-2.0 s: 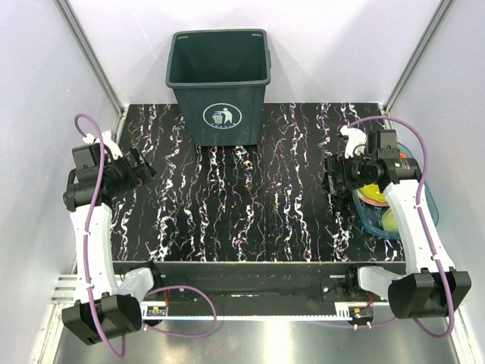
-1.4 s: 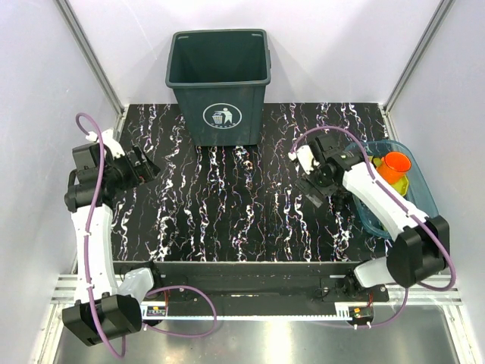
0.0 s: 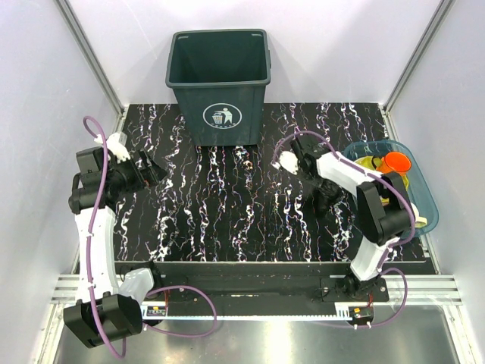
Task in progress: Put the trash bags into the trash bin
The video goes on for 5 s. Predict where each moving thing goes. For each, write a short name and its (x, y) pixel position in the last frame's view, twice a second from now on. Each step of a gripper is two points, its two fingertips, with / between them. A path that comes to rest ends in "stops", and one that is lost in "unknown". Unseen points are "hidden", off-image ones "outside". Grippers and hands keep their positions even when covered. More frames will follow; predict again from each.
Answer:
black trash bag: (326, 194) (291, 197) (272, 217) (266, 218) (266, 217) (266, 217) (271, 221) (282, 216) (274, 187) (258, 149) (253, 132)
black roll of trash bags: hidden hidden hidden hidden hidden (313, 198) (310, 199) (310, 199) (313, 196) (317, 190) (316, 176)
robot's left gripper: (145, 180)/(167, 173) (156, 184)/(176, 180) (163, 185)/(181, 184) (204, 194)/(215, 215) (261, 214)/(258, 241) (277, 231)/(275, 239) (277, 227)/(277, 227) (275, 196)/(275, 196) (253, 152)/(253, 152) (253, 113)/(253, 113) (245, 99)/(245, 99)
robot's right gripper: (320, 181)/(320, 181) (285, 172)/(288, 168) (292, 212)/(306, 197) (283, 219)/(295, 209) (289, 202)/(303, 204) (288, 201)/(302, 204) (284, 199)/(297, 205) (284, 200)/(297, 206) (290, 202)/(304, 204) (294, 205)/(309, 203) (290, 189)/(305, 185)

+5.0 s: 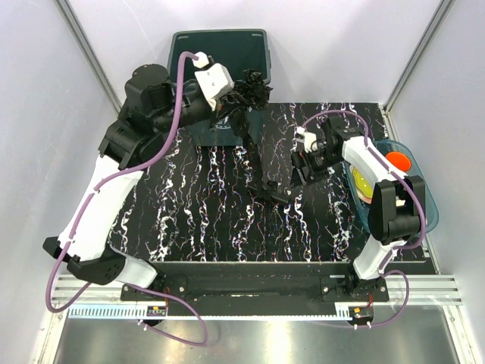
black trash bag: (255, 133) (216, 121) (188, 116) (184, 123) (185, 130) (191, 140) (190, 140) (191, 137) (209, 156) (228, 178) (234, 180)
black roll of trash bags: (317, 176) (298, 174) (287, 171) (290, 165) (293, 162) (330, 150) (327, 159) stops
robot's left gripper: (245, 99)/(245, 99) (198, 84)/(198, 84) (160, 86)/(160, 86) (159, 92)/(159, 92) (164, 96)/(164, 96) (173, 109)/(173, 109) (173, 110)/(173, 110) (168, 104)/(168, 104) (208, 143)/(210, 148) (228, 164)/(228, 169) (236, 175)/(236, 180)
robot's right gripper: (290, 189)/(305, 185) (271, 192)/(286, 184) (269, 183)/(285, 170) (281, 159)/(297, 145) (287, 161)/(289, 159) (334, 146)/(336, 145) (328, 161)/(331, 161) (299, 154)/(320, 148) (267, 143)/(275, 126) (260, 162)/(257, 141) (244, 173)/(241, 159)

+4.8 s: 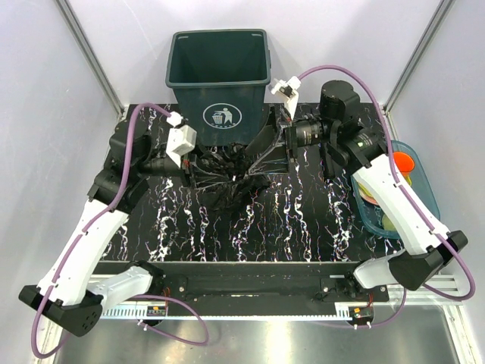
black trash bag: (233, 179) (234, 181) (234, 183) (230, 182) (242, 166) (256, 154) (254, 164) (248, 180) (239, 193) (230, 171) (236, 181)
robot's left gripper: (233, 172)/(233, 177) (233, 169)/(234, 184) (210, 148)/(221, 164) (232, 153)/(239, 158) (212, 157)/(213, 157) (207, 132)/(213, 140) (223, 154)/(230, 179) (243, 178)/(246, 203) (244, 195)/(244, 197) (235, 155)/(235, 155) (245, 164)/(245, 164)
robot's right gripper: (248, 170)/(244, 152) (242, 167)/(242, 167) (256, 160)/(256, 160) (242, 161)/(242, 161) (276, 138)/(276, 138) (301, 124)/(301, 124) (273, 171)/(273, 171) (267, 176)/(267, 176) (263, 171)/(263, 171) (253, 113)/(266, 99) (271, 172)/(281, 171)

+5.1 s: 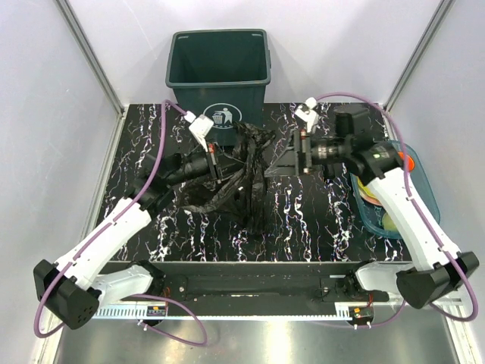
black trash bag: (236, 182) (248, 172) (265, 115) (273, 172) (285, 147) (297, 123) (318, 122) (327, 137) (336, 136) (347, 123) (363, 119)
dark green trash bin: (220, 85) (220, 85) (220, 85) (220, 85) (220, 85) (220, 85) (220, 85) (220, 85) (218, 89) (232, 120) (249, 158)
robot's left gripper: (247, 165)/(247, 165) (252, 168)/(252, 168) (208, 88)/(208, 88) (257, 186)/(257, 186) (256, 114)/(259, 125) (230, 141)/(231, 145) (199, 57)/(215, 85) (208, 75)/(215, 96) (214, 93)/(214, 94) (226, 128)/(226, 129) (232, 173)/(232, 178)
robot's right gripper: (266, 173)/(276, 173) (259, 161)/(259, 161) (334, 83)/(334, 83) (313, 141)/(313, 141) (403, 56)/(403, 56) (328, 118)/(328, 118) (408, 49)/(408, 49) (390, 59)/(390, 59) (410, 43)/(410, 43) (431, 12)/(431, 12) outside

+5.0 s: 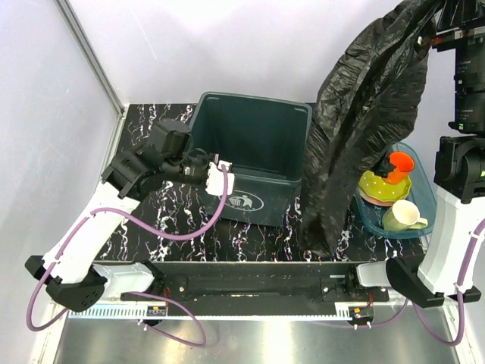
black trash bag: (362, 118) (370, 136) (372, 163) (375, 191) (370, 188) (365, 185) (361, 183) (354, 157) (345, 122) (291, 134) (279, 146)
robot's left gripper: (232, 175)/(232, 177) (233, 129)/(240, 168) (308, 102)/(312, 138) (337, 137)/(337, 137) (340, 154)/(324, 195) (361, 212)/(359, 215) (326, 161)/(326, 161) (284, 113)/(284, 113) (280, 74)/(280, 74) (241, 104)/(255, 132) (214, 110)/(226, 142)
robot's right gripper: outside outside outside outside outside outside outside outside outside (339, 31)/(339, 31) (295, 61)/(295, 61)

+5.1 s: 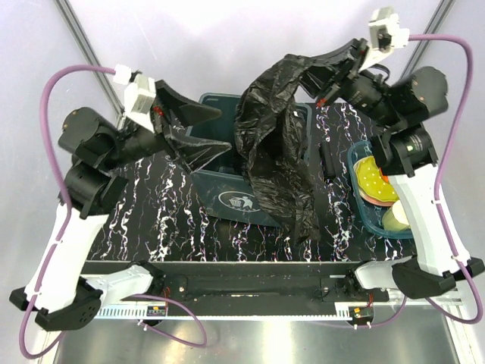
black trash bag: (277, 148) (275, 150) (273, 156) (268, 154) (261, 155) (244, 172) (230, 163) (239, 155) (241, 151) (243, 146) (245, 143)
robot's left gripper: (223, 112)/(232, 141) (256, 140)/(258, 146) (229, 128)/(229, 128) (221, 123)/(221, 123) (211, 125)/(211, 125) (166, 138)/(166, 138) (156, 127)/(156, 127) (172, 111)/(172, 111) (180, 103)/(180, 103) (186, 97)/(186, 97) (163, 97)/(178, 103)
robot's right gripper: (285, 62)/(285, 62) (268, 60)/(268, 60) (268, 93)/(288, 71) (289, 149)/(303, 120) (290, 151)/(291, 149) (307, 170)/(307, 170) (307, 166)/(307, 166) (323, 158)/(323, 158) (333, 155)/(333, 155) (335, 136)/(335, 136) (323, 141)/(348, 130)

